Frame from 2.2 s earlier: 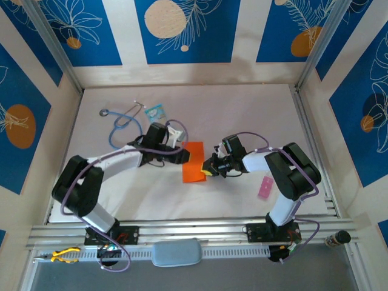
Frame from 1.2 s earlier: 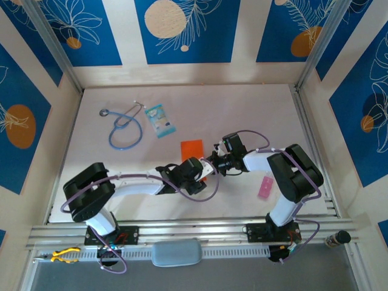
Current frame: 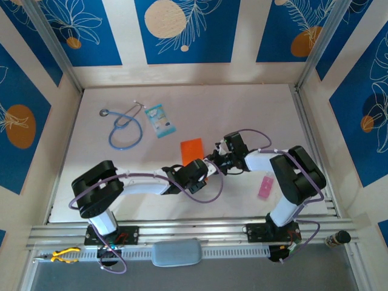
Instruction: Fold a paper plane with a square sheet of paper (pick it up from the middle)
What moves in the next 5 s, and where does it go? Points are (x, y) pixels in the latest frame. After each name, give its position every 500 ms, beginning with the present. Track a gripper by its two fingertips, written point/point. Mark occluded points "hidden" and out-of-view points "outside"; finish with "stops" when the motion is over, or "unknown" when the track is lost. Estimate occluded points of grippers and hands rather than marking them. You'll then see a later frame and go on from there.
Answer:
robot's left gripper: (199, 176)/(200, 176) (203, 176)/(203, 176) (201, 173)/(201, 173) (201, 173)/(201, 174) (199, 170)/(200, 170) (200, 170)/(200, 170) (200, 170)/(200, 170) (199, 170)/(200, 170) (194, 169)/(195, 169) (191, 169)/(191, 169) (190, 169)/(190, 169)
robot's right gripper: (201, 166)/(204, 168) (214, 162)/(218, 166) (213, 172)/(213, 172) (208, 178)/(208, 178) (210, 177)/(210, 177) (204, 171)/(204, 171) (204, 173)/(204, 173) stops

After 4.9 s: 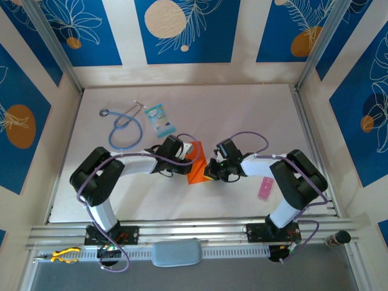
robot's right gripper: (205, 175)/(205, 175) (205, 175)/(205, 175) (205, 175)/(205, 175) (205, 175)/(205, 175) (205, 175)/(205, 175) (205, 175)/(205, 175) (205, 175)/(205, 175) (205, 175)/(205, 175) (199, 167)/(199, 167) (193, 168)/(193, 168) (194, 170)/(194, 170)

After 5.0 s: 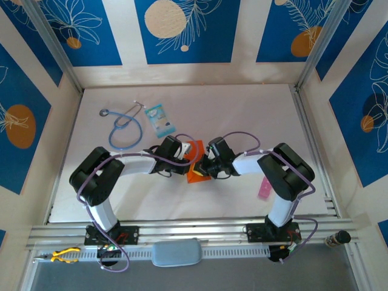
robot's left gripper: (188, 168)/(188, 168) (188, 168)/(188, 168) (188, 168)/(188, 168) (188, 168)/(188, 168) (188, 168)/(188, 168) (188, 168)/(188, 168) (188, 168)/(188, 168) (188, 168)/(188, 168) (185, 165)/(189, 166) (195, 165)/(195, 165) (196, 174)/(196, 174)
robot's right gripper: (195, 170)/(195, 170) (198, 165)/(198, 165) (201, 161)/(201, 161) (204, 162)/(204, 162) (203, 158)/(203, 158) (206, 159)/(206, 159) (200, 160)/(200, 160) (199, 165)/(199, 165) stops

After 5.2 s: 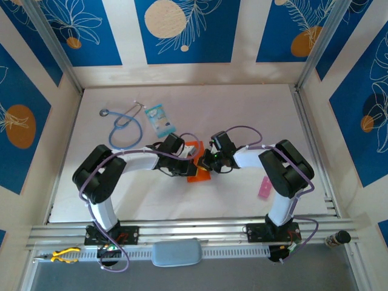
robot's left gripper: (196, 175)/(197, 175) (193, 180)/(193, 180) (188, 184)/(189, 184) (195, 172)/(195, 172) (191, 179)/(192, 179) (186, 185)/(186, 185) (190, 178)/(190, 178) stops
robot's right gripper: (199, 165)/(199, 165) (199, 165)/(199, 165) (199, 165)/(199, 165) (199, 165)/(199, 165) (199, 166)/(199, 166) (199, 167)/(199, 167) (199, 167)/(199, 167) (198, 167)/(198, 167) (194, 172)/(194, 172) (201, 165)/(201, 165) (205, 157)/(205, 157)

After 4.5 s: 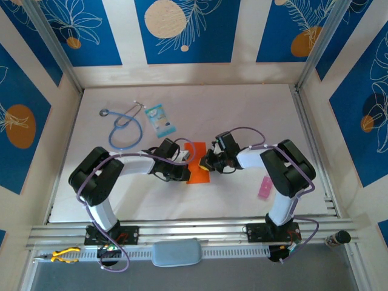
robot's left gripper: (189, 179)/(189, 179) (189, 179)/(189, 179) (189, 179)/(189, 179) (197, 166)/(197, 166) (196, 173)/(196, 173) (191, 178)/(192, 178) (184, 184)/(184, 184) (190, 167)/(191, 167) (189, 170)/(189, 170) stops
robot's right gripper: (201, 165)/(201, 165) (205, 157)/(205, 157) (204, 163)/(204, 163) (203, 163)/(203, 163) (203, 163)/(203, 163) (203, 164)/(203, 164) (203, 164)/(203, 164) (202, 162)/(202, 162) (204, 168)/(207, 170) (204, 176)/(209, 178) (200, 174)/(206, 177)

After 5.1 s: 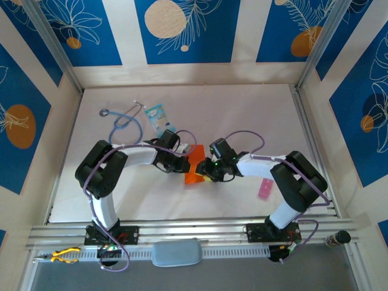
orange folded paper: (195, 164) (195, 164) (195, 165) (198, 164) (200, 163) (210, 159) (224, 154) (213, 160) (197, 161) stops
robot's left gripper: (189, 171)/(189, 171) (189, 171)/(189, 171) (189, 172)/(189, 172) (189, 172)/(189, 172) (187, 166)/(190, 166) (172, 148)/(182, 150) (150, 144)/(171, 145) (126, 145)/(149, 142) (130, 148)/(153, 145) (159, 156)/(172, 156) (175, 164)/(183, 162)
robot's right gripper: (198, 172)/(205, 176) (199, 166)/(205, 170) (200, 163)/(204, 166) (201, 163)/(203, 165) (202, 163)/(202, 163) (217, 152)/(218, 152) (229, 148)/(229, 148) (207, 158)/(207, 158) (183, 161)/(189, 160) (203, 162)/(204, 163) (203, 163)/(203, 163)

